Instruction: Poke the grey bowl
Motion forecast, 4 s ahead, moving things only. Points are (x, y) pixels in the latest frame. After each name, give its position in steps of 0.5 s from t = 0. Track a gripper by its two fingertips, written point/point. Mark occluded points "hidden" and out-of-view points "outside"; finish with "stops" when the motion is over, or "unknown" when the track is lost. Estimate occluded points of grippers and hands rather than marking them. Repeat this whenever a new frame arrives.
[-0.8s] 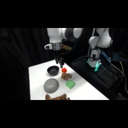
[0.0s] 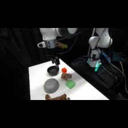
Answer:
black robot gripper: (57, 68)/(53, 63) (53, 70)/(50, 66) (48, 72)/(46, 70) (44, 74)/(44, 73) (46, 79)/(45, 78) (48, 82)/(47, 82) (49, 81)/(48, 80) (50, 75)/(48, 72) (50, 69)/(47, 65)

